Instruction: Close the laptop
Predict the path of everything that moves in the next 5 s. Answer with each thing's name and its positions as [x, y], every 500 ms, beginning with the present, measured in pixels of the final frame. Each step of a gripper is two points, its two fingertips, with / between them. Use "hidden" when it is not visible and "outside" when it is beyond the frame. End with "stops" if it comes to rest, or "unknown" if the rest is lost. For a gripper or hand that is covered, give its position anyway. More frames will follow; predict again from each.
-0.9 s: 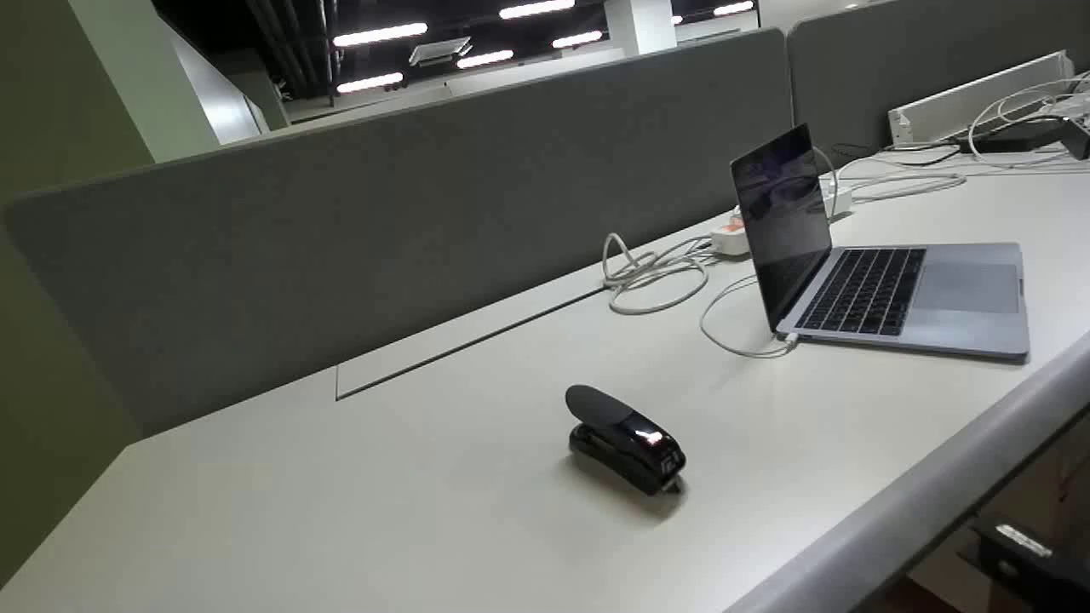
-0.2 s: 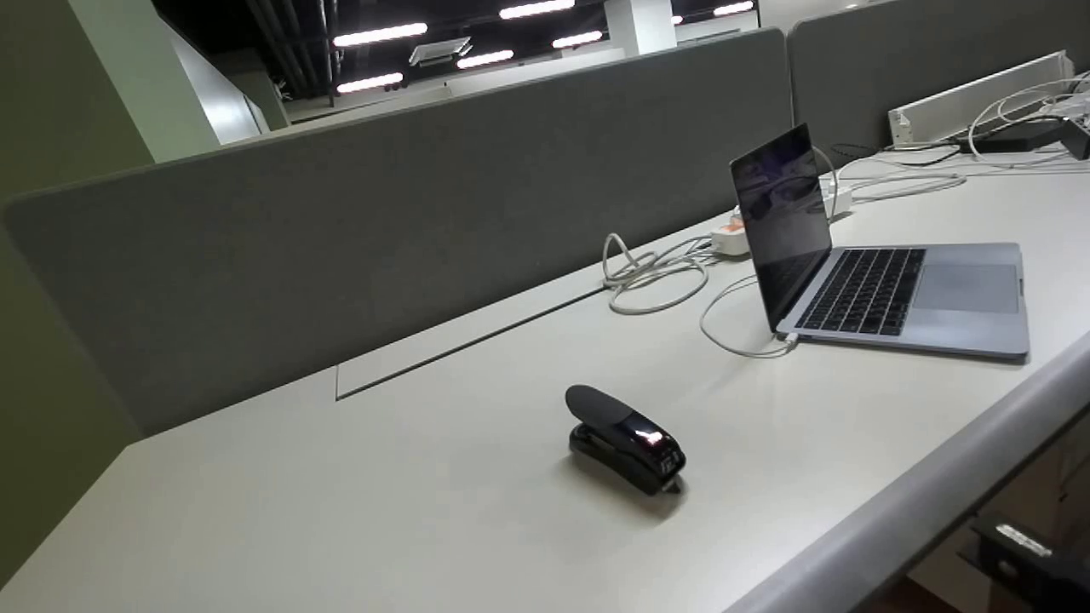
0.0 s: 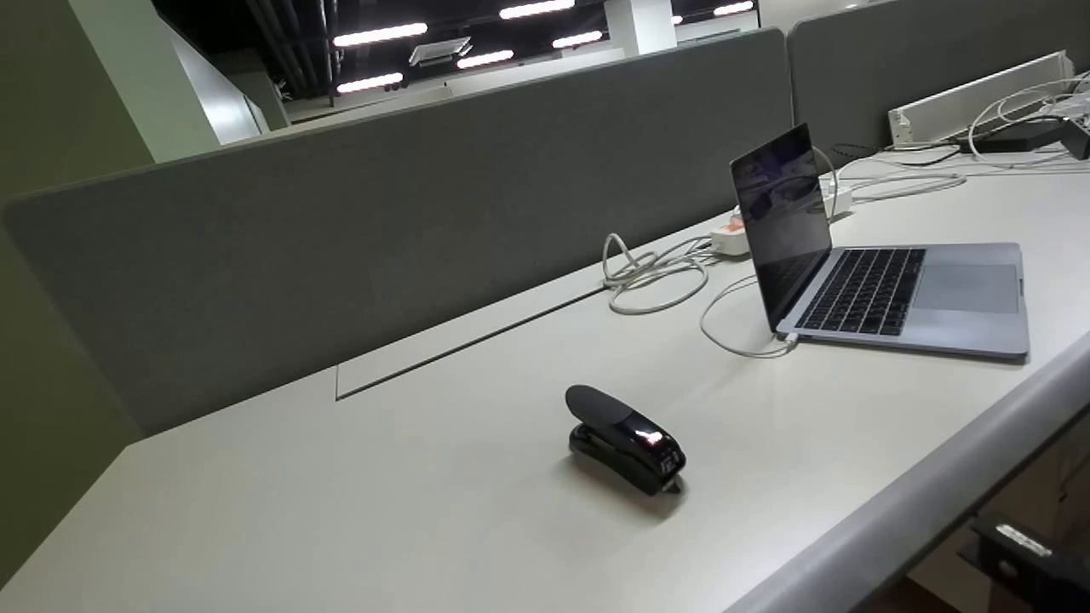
black robot gripper: outside outside outside outside outside [811, 60]/[821, 50] [775, 96]/[779, 87] [756, 129]/[757, 119] [760, 139]/[764, 130] [755, 146]/[768, 135] [759, 148]/[778, 138]

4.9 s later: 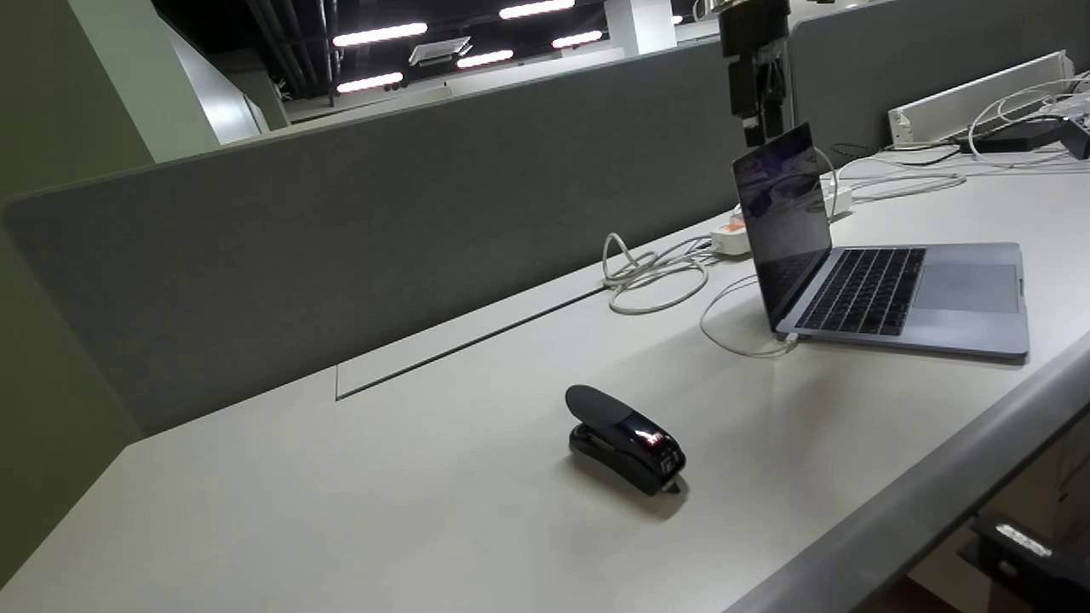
gray laptop: [862, 266] [862, 266] [862, 266] [862, 266] [862, 266] [864, 266] [873, 267] [884, 269] [898, 274] [909, 281] [911, 292]
black robot gripper: [756, 148]/[775, 138] [777, 143]/[799, 138] [766, 135]/[789, 128] [752, 126]/[777, 117] [742, 128]/[766, 117] [746, 153]/[765, 141] [774, 149]/[792, 139] [817, 158]/[834, 149] [892, 194]/[902, 181] [932, 235]/[944, 220] [939, 279]/[953, 258]

